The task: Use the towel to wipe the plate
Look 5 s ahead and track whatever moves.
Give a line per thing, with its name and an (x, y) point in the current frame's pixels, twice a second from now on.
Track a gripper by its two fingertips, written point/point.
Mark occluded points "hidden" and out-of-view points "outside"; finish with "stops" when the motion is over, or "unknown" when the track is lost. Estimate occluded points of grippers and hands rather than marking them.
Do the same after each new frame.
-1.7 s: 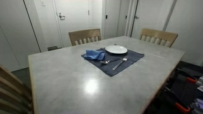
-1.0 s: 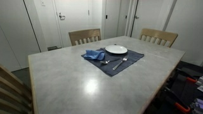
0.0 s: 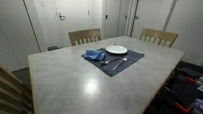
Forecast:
gripper: outside outside outside outside outside (127, 1)/outside (118, 10)/(111, 10) (114, 16)/(107, 16) (114, 16)/(107, 16) (114, 16)/(106, 16) (108, 21)/(101, 22)

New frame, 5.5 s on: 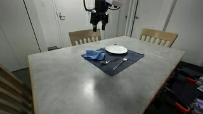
light blue towel: (95, 55) (95, 55) (95, 55) (95, 55) (95, 55) (96, 52) (99, 47) (105, 39) (110, 40) (113, 45) (118, 47)
gripper: (103, 30)/(95, 31) (99, 39)/(92, 41) (97, 46)/(90, 48) (96, 51)/(89, 54) (95, 52)/(91, 54) (95, 51)/(94, 51) (98, 43)/(97, 43) (104, 34)/(103, 34) (109, 36)/(109, 36) (111, 43)/(110, 43) (111, 48)/(110, 48)

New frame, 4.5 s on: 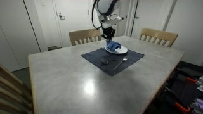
light blue towel: (113, 45) (117, 47) (122, 49) (124, 49) (122, 48) (116, 47) (112, 48) (117, 49) (122, 49) (122, 49) (118, 48)
gripper: (111, 42)/(110, 43) (111, 47)/(110, 48) (117, 48)/(117, 49) (123, 47)/(122, 48) (121, 44)/(121, 44) (114, 45)/(113, 45) (110, 48)/(109, 48) (116, 49)/(115, 49) (123, 49)/(122, 49) (121, 48)/(120, 48) (114, 49)/(113, 49)

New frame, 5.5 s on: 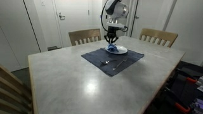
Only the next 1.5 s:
light blue towel: (113, 48) (99, 38) (93, 48) (95, 54)
gripper: (110, 47)/(110, 47) (98, 34)/(97, 33) (90, 45)/(89, 45) (94, 53)/(93, 53)

